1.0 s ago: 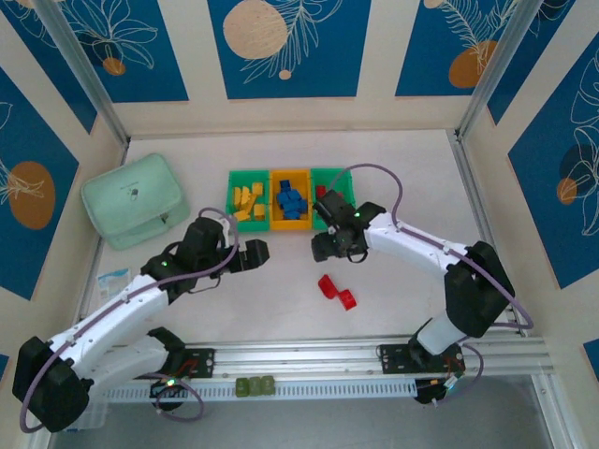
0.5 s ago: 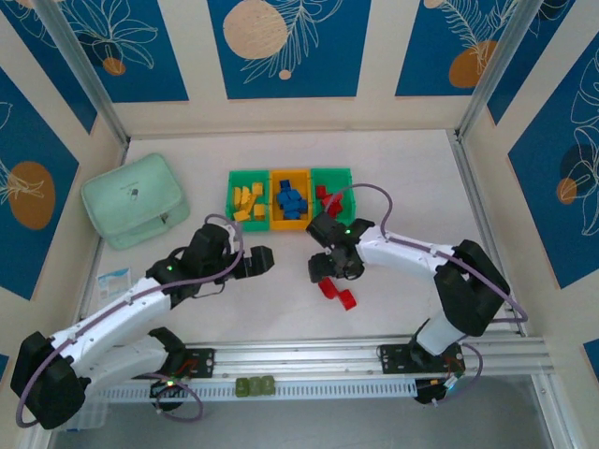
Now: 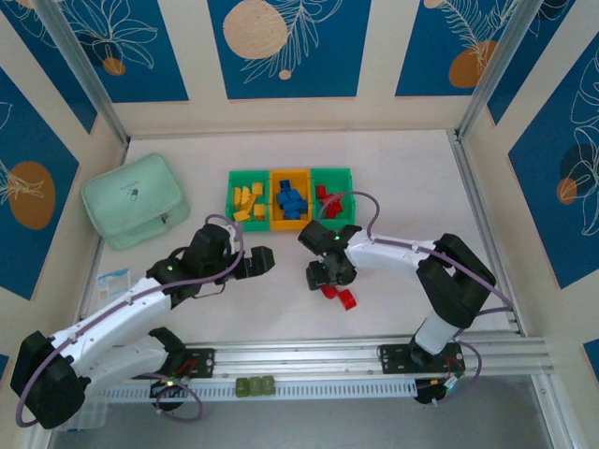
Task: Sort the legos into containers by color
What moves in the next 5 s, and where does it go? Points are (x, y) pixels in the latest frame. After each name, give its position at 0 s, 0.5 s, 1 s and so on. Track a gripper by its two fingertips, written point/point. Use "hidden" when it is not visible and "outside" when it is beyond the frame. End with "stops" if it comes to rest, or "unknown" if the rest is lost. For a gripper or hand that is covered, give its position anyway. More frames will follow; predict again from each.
red rounded lego brick: (328, 286) (327, 287) (326, 286) (333, 240) (333, 204) (332, 195) stops
red rectangular lego brick: (347, 299) (347, 299) (347, 299) (347, 299) (347, 299) (347, 299) (347, 299) (347, 299) (347, 300) (346, 301) (343, 255)
robot's left gripper: (245, 264)/(272, 259) (245, 264)/(272, 258) (245, 264)/(272, 258) (250, 251)/(277, 246) (254, 240)/(282, 236) (253, 239)/(281, 234) (251, 240)/(279, 236) (251, 267)/(279, 266) (255, 270)/(283, 268) (255, 270)/(283, 268) (254, 259)/(283, 258)
robot's right gripper: (319, 284)/(338, 279) (321, 284)/(333, 281) (322, 282)/(330, 280) (325, 240)/(333, 239) (331, 190)/(338, 190) (323, 182)/(341, 180) (329, 206)/(354, 204) (339, 270)/(368, 267) (338, 299)/(359, 296) (343, 299)/(352, 297) (339, 267)/(349, 266)

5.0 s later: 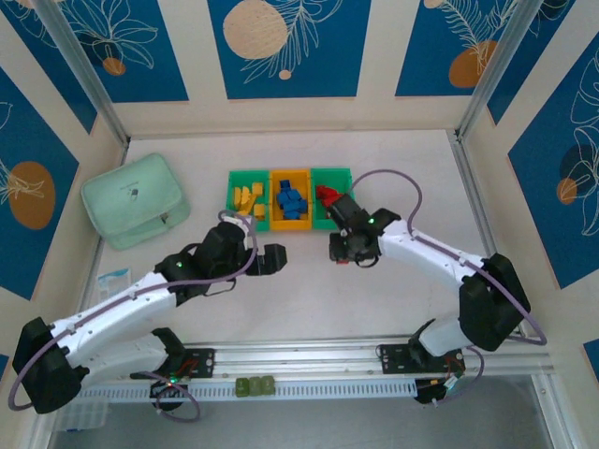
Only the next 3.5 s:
red rectangular lego brick: (343, 255) (341, 204) (330, 190) stops
robot's left gripper: (253, 254)/(282, 253) (240, 241)/(269, 236) (236, 239)/(264, 232) (224, 226)/(253, 218) (161, 240)/(196, 233) (174, 224)/(207, 225) (173, 211)/(206, 211) (175, 213)/(207, 213)
robot's right gripper: (339, 253)/(349, 253) (340, 193)/(349, 194) (328, 181)/(345, 180) (338, 178)/(371, 178) (391, 220)/(424, 226) (386, 210)/(416, 213) (381, 210)/(411, 211) (380, 210)/(410, 210)

